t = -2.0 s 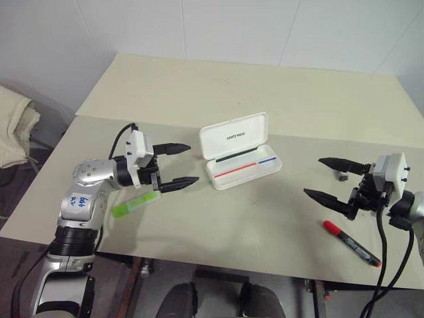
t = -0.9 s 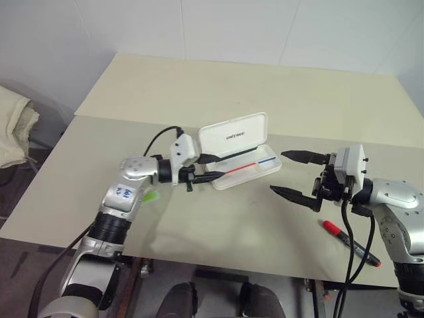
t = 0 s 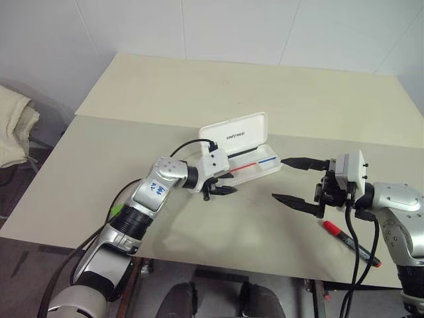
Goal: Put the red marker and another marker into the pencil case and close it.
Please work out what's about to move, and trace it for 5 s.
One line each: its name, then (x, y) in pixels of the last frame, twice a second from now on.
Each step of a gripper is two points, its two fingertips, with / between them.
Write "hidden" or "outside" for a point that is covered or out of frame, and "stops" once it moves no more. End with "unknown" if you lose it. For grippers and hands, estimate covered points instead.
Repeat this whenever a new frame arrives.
white pencil case: (240, 151) (240, 151) (248, 152) (260, 175) (269, 185) (268, 184) (268, 183) (268, 183) stops
left gripper: (235, 176)/(238, 190) (233, 182)/(235, 195) (233, 184)/(235, 189) (233, 202)/(235, 209) (240, 211)/(241, 217) (239, 203)/(239, 217) (236, 195)/(236, 217) (234, 186)/(233, 218) (196, 163)/(199, 195) (189, 164)/(189, 197) (189, 154)/(190, 188)
right gripper: (280, 161)/(272, 194) (287, 156)/(278, 191) (291, 157)/(282, 192) (293, 158)/(285, 192) (295, 158)/(284, 193) (302, 160)/(290, 194) (310, 165)/(296, 196) (318, 170)/(303, 198) (354, 213)/(338, 238) (356, 233)/(338, 253) (344, 236)/(336, 241)

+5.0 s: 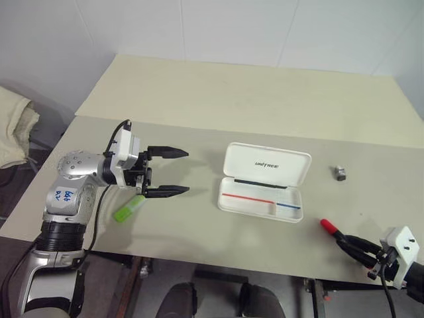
red-capped black marker: (349, 244) (325, 201) (278, 188) (254, 186) (250, 185) stops
green highlighter: (134, 205) (132, 205) (131, 206) (130, 206) (130, 206) (130, 206) (130, 206) (131, 206) (141, 201) (172, 187) (208, 182)
left gripper: (189, 154)/(190, 188) (192, 155)/(192, 189) (195, 156)/(195, 190) (195, 157)/(197, 191) (178, 159)/(185, 190) (138, 173)/(155, 197) (114, 192)/(137, 209) (125, 194)/(145, 206) (143, 192)/(152, 199) (176, 180)/(182, 190) (215, 176)/(216, 189)
right gripper: (344, 236)/(336, 241) (318, 193)/(313, 201) (270, 182)/(267, 190) (243, 175)/(242, 194) (260, 158)/(256, 192) (303, 148)/(295, 181) (318, 156)/(311, 188) (313, 156)/(306, 190) (312, 155)/(305, 190) (323, 166)/(314, 200) (335, 178)/(323, 211)

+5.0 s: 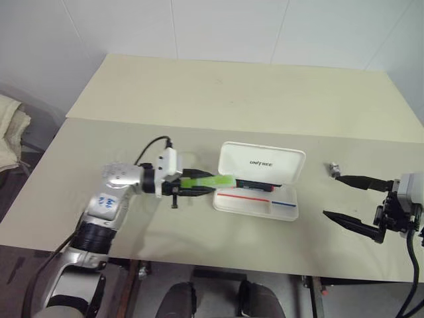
green highlighter: (208, 182) (228, 192) (248, 201) (247, 203) (245, 205) stops
small gray pencil sharpener: (335, 170) (336, 171) (337, 171) (337, 171) (336, 171) (332, 169) (332, 168) (327, 171) (301, 193) (279, 199) (276, 205)
left gripper: (215, 176)/(216, 189) (234, 186)/(235, 199) (252, 195)/(254, 209) (256, 188)/(257, 212) (250, 176)/(251, 205) (207, 151)/(212, 180) (202, 136)/(210, 163) (204, 137)/(213, 165) (215, 152)/(221, 181) (215, 160)/(219, 189) (213, 160)/(217, 188)
right gripper: (335, 178)/(323, 211) (336, 179)/(321, 213) (337, 181)/(319, 215) (333, 175)/(314, 206) (341, 165)/(316, 186) (349, 165)/(321, 168) (340, 159)/(324, 160) (330, 163)/(321, 165) (295, 188)/(292, 195) (272, 196)/(271, 203) (270, 201)/(269, 209)

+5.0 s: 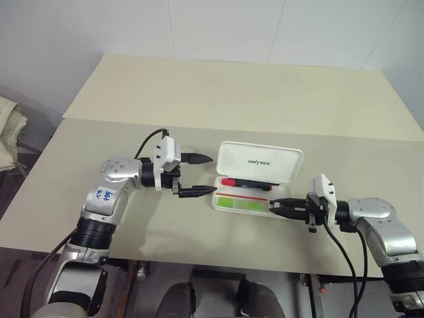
white pencil case: (257, 180) (257, 180) (257, 180) (257, 180) (257, 180) (258, 182) (261, 186) (261, 194) (260, 199) stops
small gray pencil sharpener: (276, 205) (277, 206) (279, 208) (280, 209) (280, 209) (281, 210) (283, 211) (284, 211) hidden hidden hidden
left gripper: (213, 160)/(217, 188) (210, 159)/(214, 188) (205, 159)/(210, 187) (199, 162)/(202, 182) (197, 159)/(198, 164) (208, 149)/(208, 151) (224, 151)/(224, 153) (238, 171)/(238, 174) (251, 199)/(250, 201) (251, 193)/(251, 195) (240, 172)/(240, 174)
right gripper: (270, 201)/(269, 209) (280, 192)/(277, 209) (294, 181)/(289, 209) (317, 169)/(308, 201) (330, 164)/(318, 196) (329, 165)/(317, 198) (327, 165)/(314, 198) (324, 167)/(310, 199) (321, 169)/(307, 201) (319, 169)/(304, 201) (315, 166)/(301, 198)

